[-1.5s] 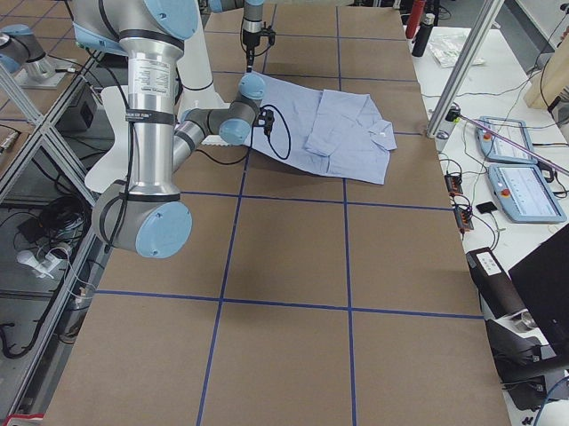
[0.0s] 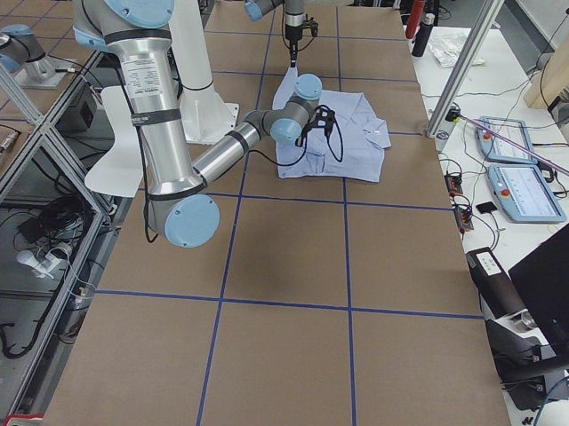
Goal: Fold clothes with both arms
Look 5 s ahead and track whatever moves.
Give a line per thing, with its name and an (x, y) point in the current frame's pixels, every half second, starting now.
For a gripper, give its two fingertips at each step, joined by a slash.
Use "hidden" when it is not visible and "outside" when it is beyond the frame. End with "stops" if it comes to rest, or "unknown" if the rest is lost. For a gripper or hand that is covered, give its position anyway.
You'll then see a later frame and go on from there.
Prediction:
light blue shirt: (326, 130) (332, 131) (337, 131) (340, 132) (343, 132) stops
robot's left gripper: (293, 67)/(293, 68) (307, 66)/(307, 66) (317, 61)/(317, 62) (326, 65)/(327, 65) (340, 62)/(340, 62) (347, 66)/(347, 66) (351, 71)/(351, 72) (352, 74)/(352, 74) (352, 74)/(352, 74) (352, 74)/(352, 75) (350, 67)/(354, 74)
robot's right gripper: (300, 142)/(300, 142) (323, 140)/(323, 140) (343, 141)/(343, 141) (359, 138)/(359, 139) (368, 139)/(368, 139) (378, 142)/(378, 142) (379, 152)/(379, 153) (375, 159)/(375, 159) (372, 156)/(372, 156) (373, 152)/(372, 155) (371, 145)/(367, 163)

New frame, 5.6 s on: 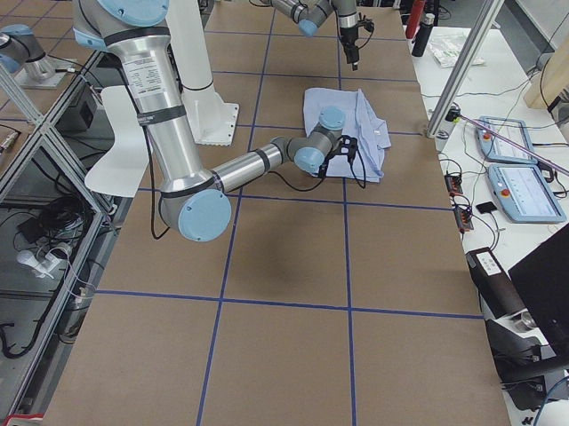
light blue shirt: (345, 134) (345, 134) (345, 134) (345, 134) (340, 137) (332, 141) (316, 147) (285, 156) (266, 162) stops
robot's left gripper: (349, 65)/(354, 71) (349, 64)/(354, 70) (349, 64)/(354, 70) (349, 64)/(354, 70) (349, 64)/(354, 70) (349, 64)/(355, 70) (349, 63)/(354, 69) (347, 64)/(352, 70) (345, 66)/(350, 72) (330, 76)/(334, 82) (299, 93)/(304, 100)
robot's right gripper: (325, 156)/(322, 176) (308, 163)/(305, 181) (308, 161)/(306, 178) (310, 163)/(309, 177) (309, 167)/(308, 171) (299, 165)/(299, 165) (263, 165)/(263, 165) (218, 162)/(218, 162) (195, 164)/(194, 164) (225, 150)/(220, 165) (274, 129)/(268, 151)

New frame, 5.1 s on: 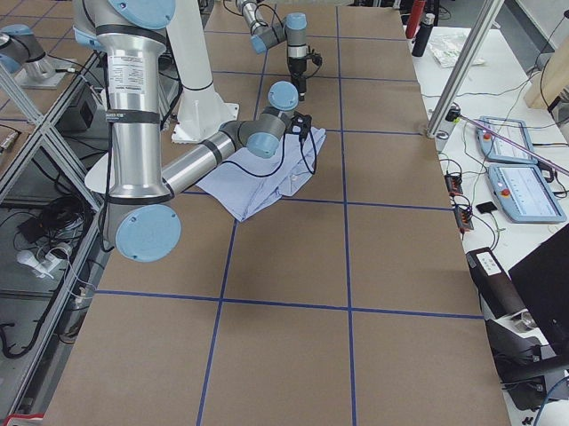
light blue shirt: (264, 163) (264, 163) (264, 163) (264, 163) (264, 163) (269, 160) (274, 156) (291, 149) (307, 143) (315, 141) (323, 139)
robot's left gripper: (296, 96)/(301, 102) (280, 105)/(284, 112) (275, 107)/(279, 114) (271, 111)/(274, 117) (271, 113)/(273, 116) (275, 113)/(275, 113) (292, 107)/(292, 107) (319, 108)/(319, 108) (347, 110)/(347, 110) (364, 111)/(364, 111) (372, 112)/(372, 112)
robot's right gripper: (278, 128)/(272, 150) (291, 123)/(286, 146) (293, 122)/(289, 145) (294, 122)/(289, 145) (294, 122)/(290, 145) (296, 122)/(291, 145) (305, 128)/(300, 151) (312, 129)/(306, 152) stops

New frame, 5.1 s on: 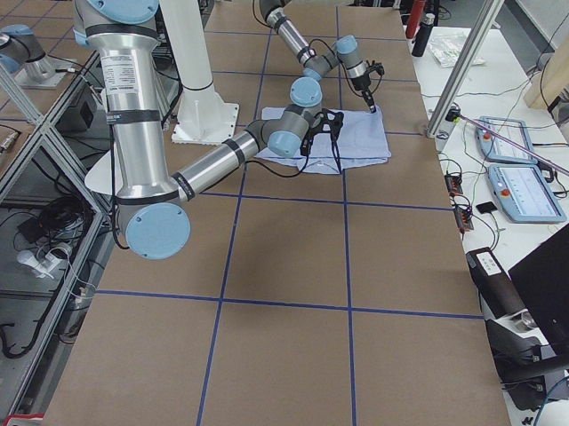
robot's left gripper: (373, 113)/(373, 113) (376, 113)/(377, 114) (371, 98)/(375, 103) (347, 78)/(350, 82) (335, 66)/(338, 70) (332, 65)/(334, 69) (331, 66)/(333, 70) (330, 67)/(332, 71) (329, 69)/(331, 73) stops
robot's right gripper: (314, 129)/(308, 152) (314, 130)/(308, 152) (314, 130)/(308, 152) (309, 125)/(306, 147) (302, 131)/(303, 147) (288, 139)/(293, 152) (281, 145)/(286, 157) (280, 151)/(286, 162) (284, 154)/(291, 164) (289, 160)/(296, 171) (295, 168)/(302, 180)

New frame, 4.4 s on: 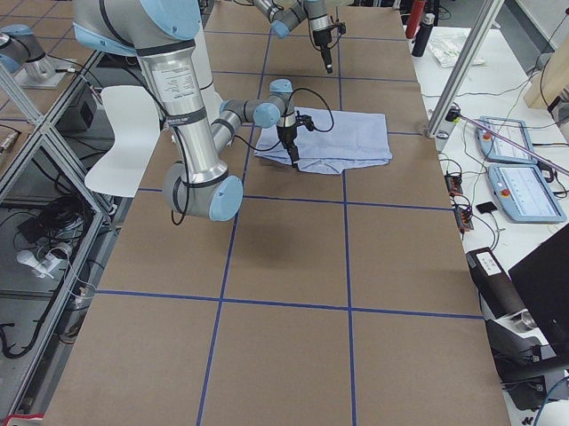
robot's left gripper: (328, 70)/(330, 74) (326, 71)/(328, 75) (326, 72)/(328, 75) (321, 75)/(323, 80) (292, 94)/(294, 99) (276, 103)/(277, 109) (272, 108)/(273, 112) (272, 111)/(272, 114) (272, 111)/(272, 111) stops
robot's right gripper: (288, 158)/(295, 168) (293, 167)/(300, 178) (302, 164)/(308, 176) (306, 146)/(312, 160) (298, 126)/(302, 143) (296, 120)/(299, 137) (296, 120)/(299, 138) (296, 121)/(299, 138) (295, 122)/(296, 139) (278, 125)/(273, 141) (269, 133)/(257, 147)

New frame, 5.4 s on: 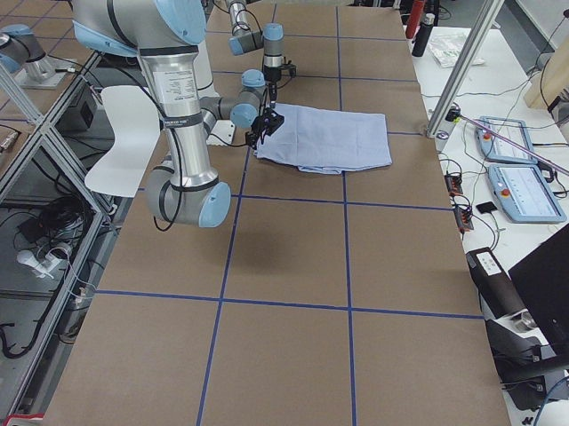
light blue shirt: (325, 139) (325, 139) (325, 139) (325, 139) (325, 139) (325, 139) (324, 139) (315, 137) (307, 134) (298, 131) (290, 128)
robot's left gripper: (272, 108)/(272, 109) (272, 108)/(272, 108) (272, 108)/(272, 108) (273, 108)/(273, 108) (273, 108)/(273, 108) (273, 108)/(273, 108) (274, 108)/(274, 108) (272, 102)/(272, 102) (264, 93)/(264, 93) (252, 85)/(252, 85) (233, 71)/(233, 72)
robot's right gripper: (268, 137)/(255, 149) (268, 145)/(255, 157) (267, 146)/(254, 158) (266, 146)/(254, 157) (263, 151)/(258, 156) (263, 151)/(259, 155) (263, 152)/(263, 152) (263, 146)/(262, 146) (254, 137)/(253, 137) (238, 122)/(238, 122) (226, 109)/(226, 110)

